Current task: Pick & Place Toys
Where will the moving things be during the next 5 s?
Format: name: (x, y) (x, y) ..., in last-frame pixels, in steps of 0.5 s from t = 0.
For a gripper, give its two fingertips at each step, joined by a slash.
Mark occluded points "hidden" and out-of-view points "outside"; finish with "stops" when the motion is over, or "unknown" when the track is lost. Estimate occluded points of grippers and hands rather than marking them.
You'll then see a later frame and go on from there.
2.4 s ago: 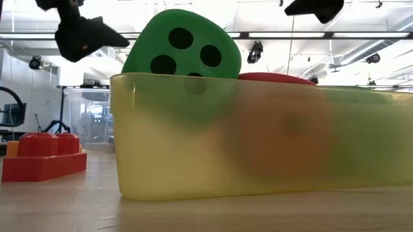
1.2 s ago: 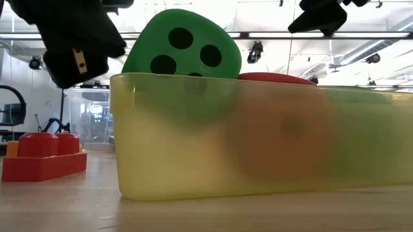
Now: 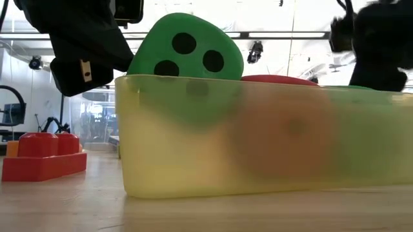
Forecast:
translucent yellow container: (271, 135) (270, 134) (268, 133) (264, 135) stops
green foam die: (185, 72) (185, 68) (186, 64) (183, 67) (180, 70) (180, 77) (177, 96) (175, 107) (174, 114) (174, 126) (174, 126)
red foam die: (283, 128) (279, 118) (275, 108) (274, 111) (276, 118) (278, 125) (278, 127) stops
green foam die: (363, 133) (358, 129) (353, 125) (356, 126) (358, 130) stops
robot's left gripper: (127, 66)/(127, 66) (132, 65)/(132, 65) (137, 67)/(137, 67) (133, 76)/(133, 76) (125, 74)/(125, 74) (112, 93)/(114, 79) (110, 59)/(115, 28) (149, 15)/(150, 13) (158, 50)/(158, 50) (163, 74)/(163, 74) (170, 46)/(170, 46)
robot's right gripper: (346, 103)/(349, 114) (354, 129)/(353, 133) (347, 127)/(346, 127) (349, 128)/(349, 128) (353, 129)/(352, 129) (356, 129)/(355, 130) stops

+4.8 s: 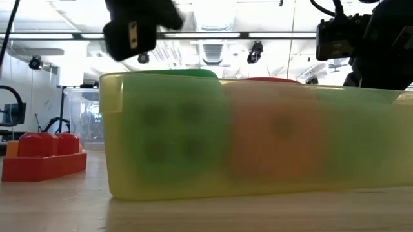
translucent yellow container: (261, 135) (261, 135) (262, 135) (260, 135) (258, 135) (258, 135) (252, 136) (244, 136) stops
green foam die: (174, 126) (174, 126) (174, 126) (173, 126) (171, 125) (171, 125) (164, 125) (154, 126) stops
red foam die: (277, 130) (277, 130) (277, 130) (277, 130) (277, 129) (277, 129) (273, 129) (267, 128) stops
robot's left gripper: (177, 29)/(177, 29) (165, 71)/(165, 71) (161, 86)/(161, 86) (161, 84)/(161, 84) (158, 25)/(158, 25) (76, 66)/(79, 60) (69, 75)/(44, 63) (49, 113)/(6, 111) (55, 114)/(7, 112) (54, 135)/(1, 142) (67, 135)/(12, 144)
robot's right gripper: (357, 129)/(357, 130) (360, 129)/(360, 130) (360, 129)/(360, 130) (360, 129)/(359, 129) (360, 129)/(360, 129) (359, 129)/(359, 129) (367, 127)/(366, 128) (364, 128)/(363, 129) (377, 140)/(376, 140) (341, 94)/(341, 95) (333, 92)/(333, 92)

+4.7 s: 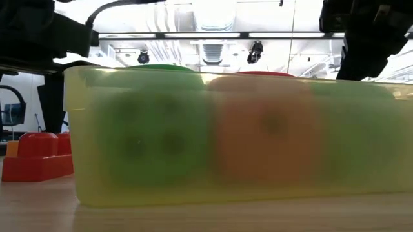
orange toy block: (44, 155) (45, 155) (46, 155) (42, 145) (33, 125) hidden hidden hidden hidden hidden hidden
robot's left gripper: (54, 138)/outside (70, 135)/(12, 144) (70, 160)/(9, 174) (61, 162)/(31, 169) (61, 148)/(32, 155) (80, 75)/(64, 71) (132, 6)/outside outside outside outside outside
robot's right gripper: (335, 92)/(335, 92) (333, 92)/(333, 92) (333, 91)/(332, 92) (331, 90)/(331, 91) (330, 90)/(330, 90) (306, 64)/(305, 65) (267, 25)/(266, 33) outside outside outside outside

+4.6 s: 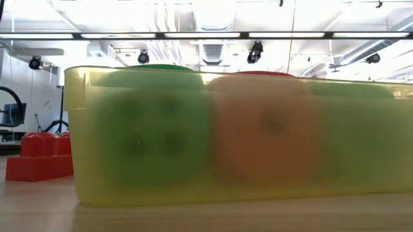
orange toy block: hidden hidden hidden hidden hidden (252, 48) (274, 77) hidden hidden hidden hidden
robot's left gripper: outside outside outside outside outside (140, 16)/outside (134, 35)/(143, 8) (138, 27)/(144, 3) (139, 25)/outside (139, 25)/outside (138, 28)/(143, 4)
robot's right gripper: outside outside outside outside outside (254, 57)/(261, 62) (271, 96)/(280, 98) (290, 130)/(298, 129) (291, 136)/(298, 135) stops

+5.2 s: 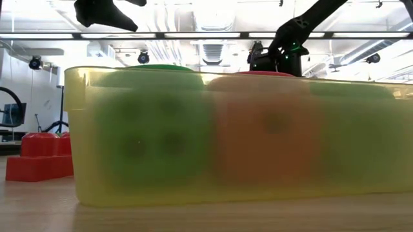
robot's right gripper: (287, 132)/(297, 131) (286, 116)/(296, 117) (306, 83)/(317, 86) (363, 96)/(374, 102) (369, 116)/(380, 123) (366, 143)/(377, 146) (370, 154)/(374, 154) (377, 152)/(378, 152) (345, 91)/(346, 91) (306, 71)/(309, 71) (312, 111)/(316, 109)

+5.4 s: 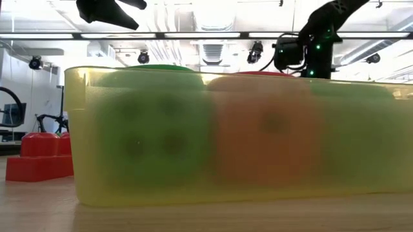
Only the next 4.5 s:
robot's left gripper: (138, 26)/(144, 7) (138, 27)/(143, 7) (138, 27)/(143, 7) (138, 27)/(143, 7) (138, 27)/(143, 7) (137, 30)/(144, 10) (133, 38)/(135, 4) (72, 84)/(83, 42) (20, 127)/(45, 99) (32, 153)/(64, 141)
robot's right gripper: (312, 126)/(316, 125) (320, 131)/(323, 130) (321, 132)/(324, 131) (317, 133)/(327, 130) (315, 120)/(325, 118) (303, 86)/(313, 92) (279, 70)/(288, 78) (283, 91)/(290, 95) (286, 105)/(294, 107) (290, 107)/(295, 109)

